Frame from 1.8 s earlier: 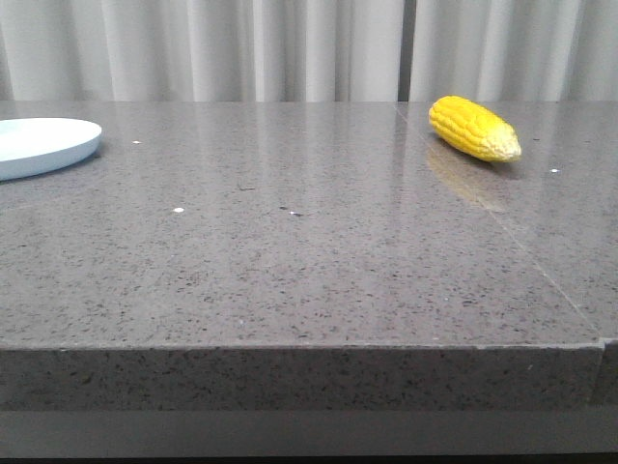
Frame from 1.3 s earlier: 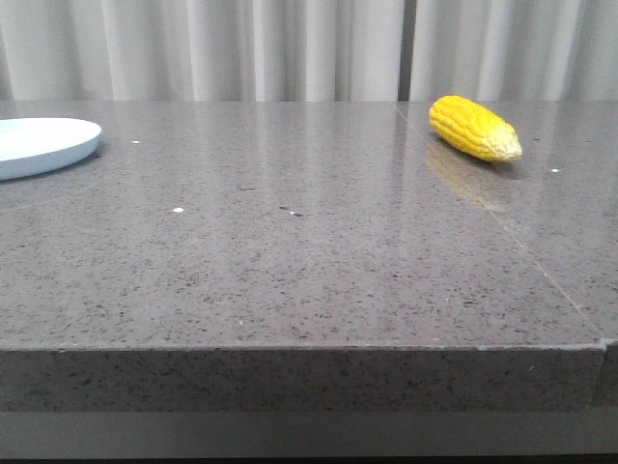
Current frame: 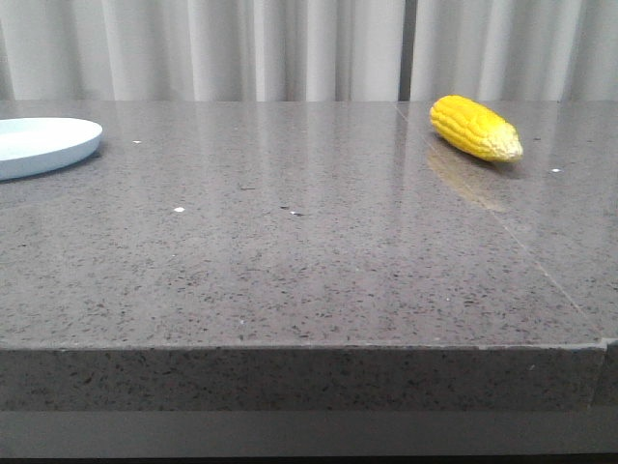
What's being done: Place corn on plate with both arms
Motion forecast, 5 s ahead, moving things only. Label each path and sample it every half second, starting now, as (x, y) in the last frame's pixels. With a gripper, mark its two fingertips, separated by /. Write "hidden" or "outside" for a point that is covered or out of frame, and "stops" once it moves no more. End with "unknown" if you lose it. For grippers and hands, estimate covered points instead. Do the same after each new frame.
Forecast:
light blue plate: (4, 149) (4, 149) (4, 149) (4, 149) (4, 149) (7, 149) (15, 132) (57, 107) (173, 119) (270, 141) (273, 176)
robot's left gripper: outside outside outside outside outside outside outside outside outside (189, 72)/(190, 72) (196, 115)/(197, 114)

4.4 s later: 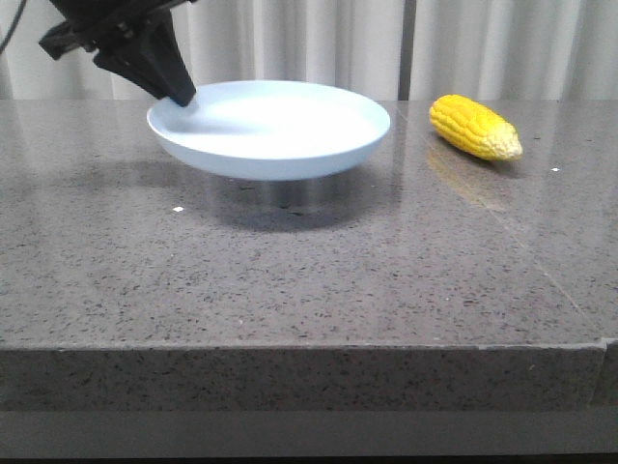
light blue plate: (268, 130) (273, 174) (273, 183) stops
yellow corn cob: (474, 129) (474, 129) (474, 129) (474, 129) (474, 129) (474, 129) (474, 129) (474, 129) (474, 129) (474, 129) (478, 106)
robot's left gripper: (184, 59)/(185, 59) (196, 111)/(197, 111) (184, 116)/(213, 106) outside outside outside outside stops
robot's right gripper: outside outside outside outside outside outside outside outside outside (495, 62)/(557, 68) (436, 130)/(486, 133)

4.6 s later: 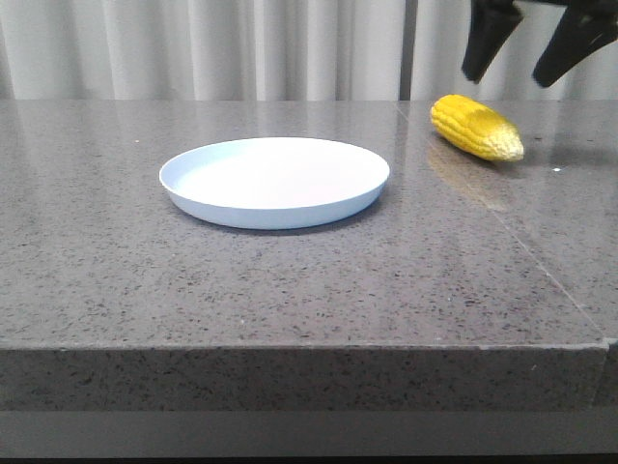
yellow corn cob: (474, 129) (479, 102) (484, 75) (388, 4) (297, 80) (287, 115) (278, 148) stops
robot's right gripper: (481, 75)/(540, 81) (442, 137)/(488, 139) (448, 89)/(483, 90) outside/(367, 3) (266, 88)/(312, 98) (258, 146)/(312, 155) (288, 1)/(358, 10) outside outside outside outside

